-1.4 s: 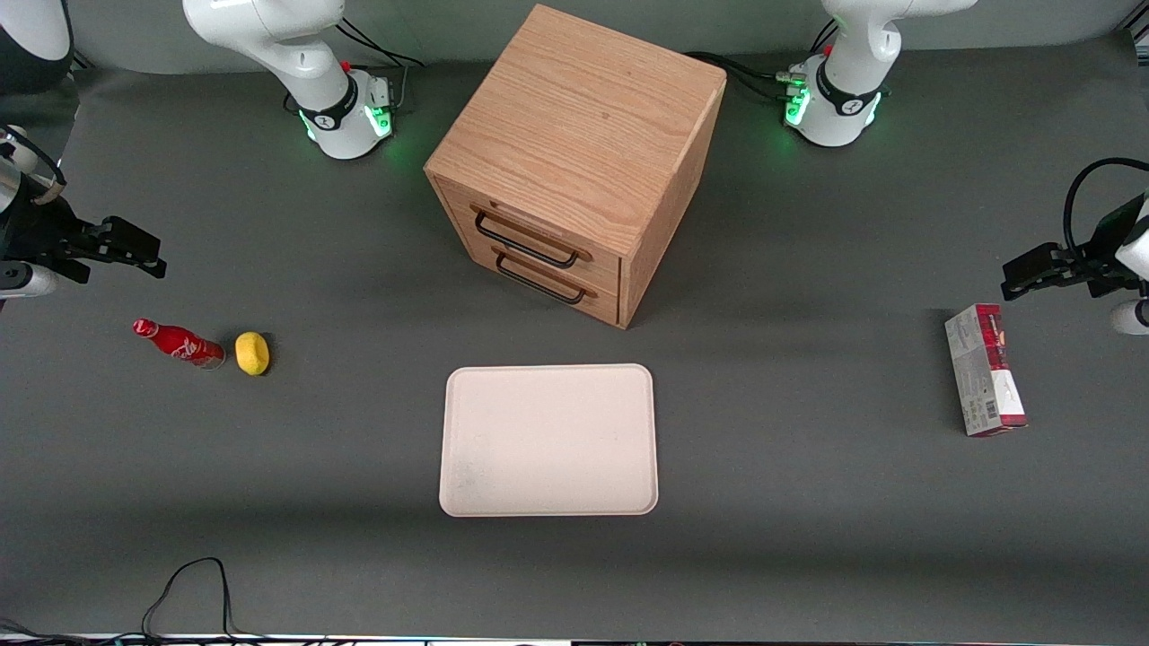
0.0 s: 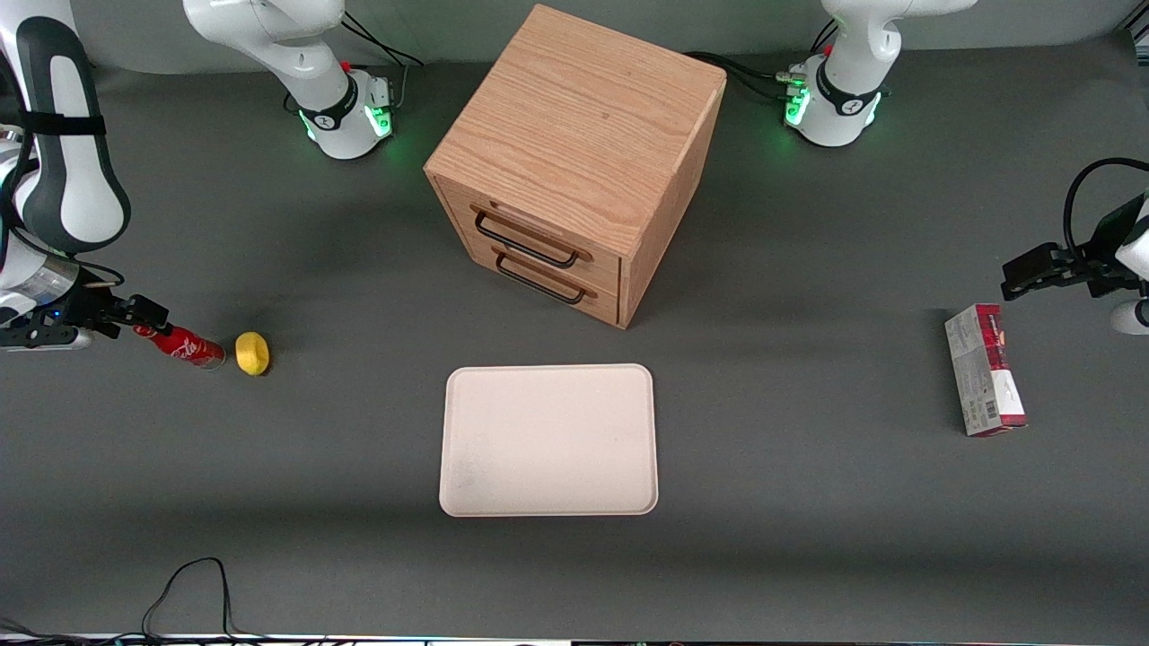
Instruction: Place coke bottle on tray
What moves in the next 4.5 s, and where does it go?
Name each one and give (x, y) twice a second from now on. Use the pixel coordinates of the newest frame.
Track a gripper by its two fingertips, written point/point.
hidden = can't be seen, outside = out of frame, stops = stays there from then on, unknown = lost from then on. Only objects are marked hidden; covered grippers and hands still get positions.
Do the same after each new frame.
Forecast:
red coke bottle: (181, 345) (181, 345) (182, 346) (149, 348) (234, 361) (343, 408) (450, 467) (463, 472) stops
gripper: (119, 333)/(168, 332) (138, 335)/(178, 333) (153, 335)/(170, 334) (98, 340)/(117, 341) (182, 341)/(206, 343) (342, 399)/(365, 401) (429, 457)/(449, 458) (439, 465)/(461, 467) (401, 465)/(458, 467) (221, 382)/(288, 382)

